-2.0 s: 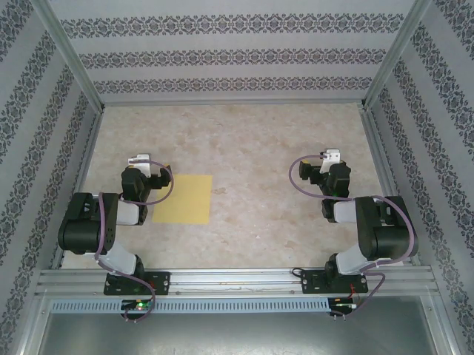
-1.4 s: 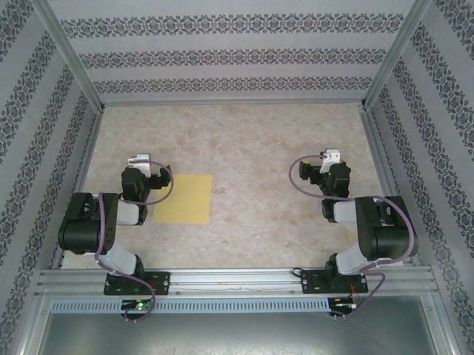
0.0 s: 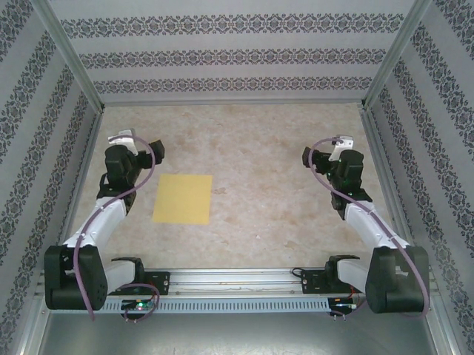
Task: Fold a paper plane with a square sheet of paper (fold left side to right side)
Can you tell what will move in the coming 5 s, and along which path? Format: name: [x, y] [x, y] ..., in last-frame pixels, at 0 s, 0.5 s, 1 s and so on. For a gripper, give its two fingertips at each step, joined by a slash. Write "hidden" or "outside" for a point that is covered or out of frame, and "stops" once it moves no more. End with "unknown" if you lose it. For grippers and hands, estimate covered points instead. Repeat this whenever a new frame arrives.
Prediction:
yellow paper sheet: [184, 199] [184, 199] [189, 199] [209, 197] [228, 194] [229, 193] [230, 193] [231, 193] [230, 193] [229, 192] [237, 184]
robot's left gripper: [132, 147]/[157, 142] [183, 191]/[198, 187] [192, 198]/[203, 194] [212, 197]/[222, 192] [232, 193]/[242, 189] [234, 189]/[246, 184] [214, 191]/[224, 187] [212, 200]/[221, 197] [213, 200]/[221, 197] [214, 199]/[222, 196] [211, 196]/[222, 191]
robot's right gripper: [310, 148]/[334, 152] [295, 172]/[311, 179] [295, 176]/[312, 184] [295, 176]/[311, 184] [294, 177]/[311, 185] [289, 178]/[307, 185] [253, 175]/[275, 177] [235, 174]/[257, 172] [231, 180]/[253, 178] [231, 187]/[246, 184] [231, 187]/[239, 186]

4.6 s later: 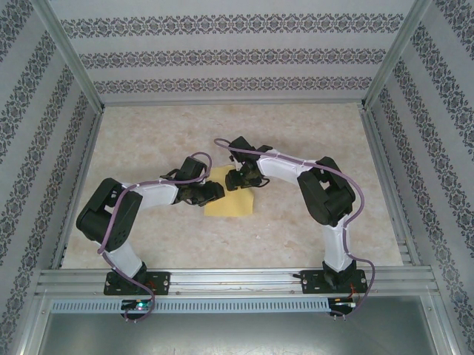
yellow paper sheet: [229, 192] [239, 182] [250, 172] [256, 162] [241, 159] [231, 159] [229, 159] [233, 165] [238, 183] [235, 189] [233, 194]
robot's left gripper: [215, 199]/[223, 196] [207, 192]/[218, 186] [187, 181]/[196, 175] [196, 167]/[202, 166] [206, 154]/[209, 159] [217, 156]/[219, 159] [217, 156]/[218, 158] [219, 163]/[219, 163] [221, 187]/[221, 187] [217, 195]/[217, 195] [215, 196]/[217, 195]
robot's right gripper: [232, 187]/[245, 185] [230, 186]/[238, 185] [239, 170]/[244, 171] [255, 153]/[257, 154] [241, 152]/[241, 153] [230, 151]/[231, 151] [233, 149]/[234, 149] [241, 152]/[243, 153] [258, 166]/[268, 169] [253, 190]/[256, 191] [256, 198]/[256, 198]

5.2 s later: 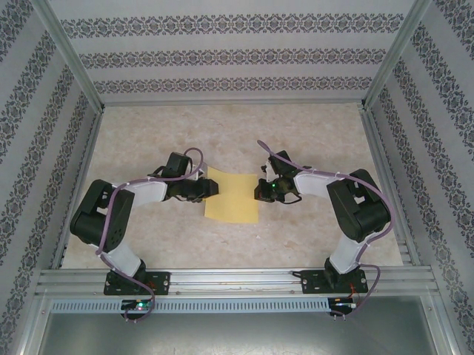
robot's left gripper: [215, 195]/[220, 193] [226, 191]/[234, 188] [233, 194]/[242, 192] [234, 194]/[237, 193] [234, 195]/[234, 195] [234, 195]/[234, 195] [235, 196]/[235, 196] [235, 196]/[235, 196] [226, 189]/[235, 187] [224, 191]/[234, 189] [229, 195]/[238, 194]
robot's right gripper: [256, 198]/[256, 198] [255, 198]/[255, 198] [254, 197]/[254, 197] [253, 197]/[253, 197] [253, 195]/[253, 196] [248, 187]/[256, 190] [240, 189]/[246, 192] [242, 189]/[243, 189] [244, 188]/[244, 188] stops

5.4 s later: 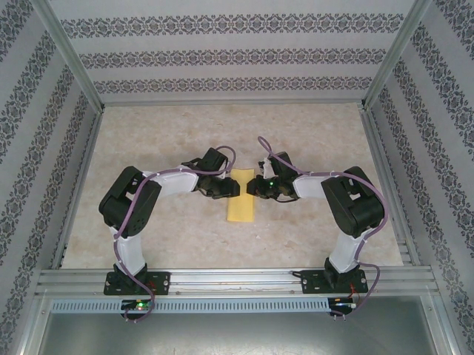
robot's left gripper: [229, 196]/[237, 195] [229, 196]/[238, 195] [229, 196]/[238, 196] [229, 196]/[238, 196] [229, 196]/[238, 196] [229, 196]/[238, 196] [229, 196]/[238, 196] [228, 196]/[238, 196] [222, 194]/[234, 194] [235, 187]/[239, 187] [234, 195]/[237, 195]
robot's right gripper: [246, 191]/[249, 192] [255, 189]/[261, 191] [274, 186]/[283, 189] [274, 187]/[282, 190] [274, 187]/[282, 191] [262, 191]/[265, 192] [248, 195]/[248, 195] stops

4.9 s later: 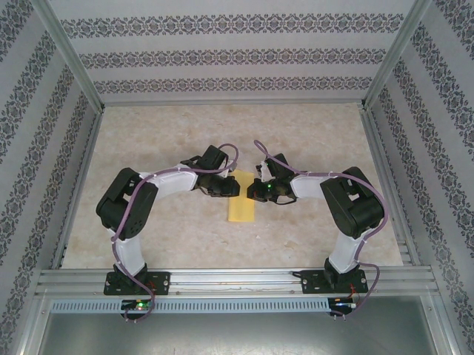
robot's left gripper: [235, 194]/[238, 194] [231, 197]/[234, 197] [230, 198]/[231, 197] [221, 195]/[222, 195] [238, 192]/[238, 192] [237, 196]/[237, 196] [237, 196]/[237, 196] [237, 196]/[237, 196] [237, 196]/[237, 196] [234, 201]/[234, 201] [230, 210]/[230, 210]
robot's right gripper: [248, 196]/[248, 196] [248, 197]/[248, 197] [249, 197]/[249, 197] [249, 197]/[249, 197] [249, 197]/[249, 197] [249, 197]/[249, 197] [248, 196]/[248, 196] [243, 187]/[243, 187] [243, 190]/[244, 190] stops

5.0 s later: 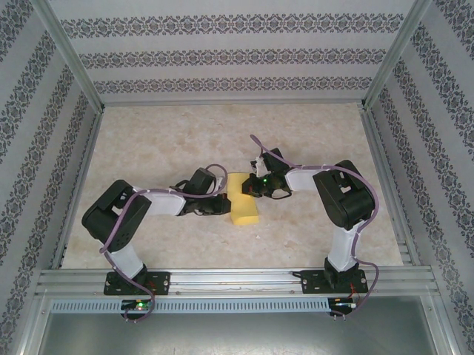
robot's left gripper: [230, 210]/[230, 210] [236, 198]/[236, 198] [239, 207]/[239, 207] [235, 213]/[236, 213] [233, 224]/[233, 224] [232, 230]/[232, 230] [242, 222]/[242, 222] [236, 229]/[236, 229] [233, 203]/[233, 203] [236, 204]/[237, 204] [237, 204]/[237, 204]

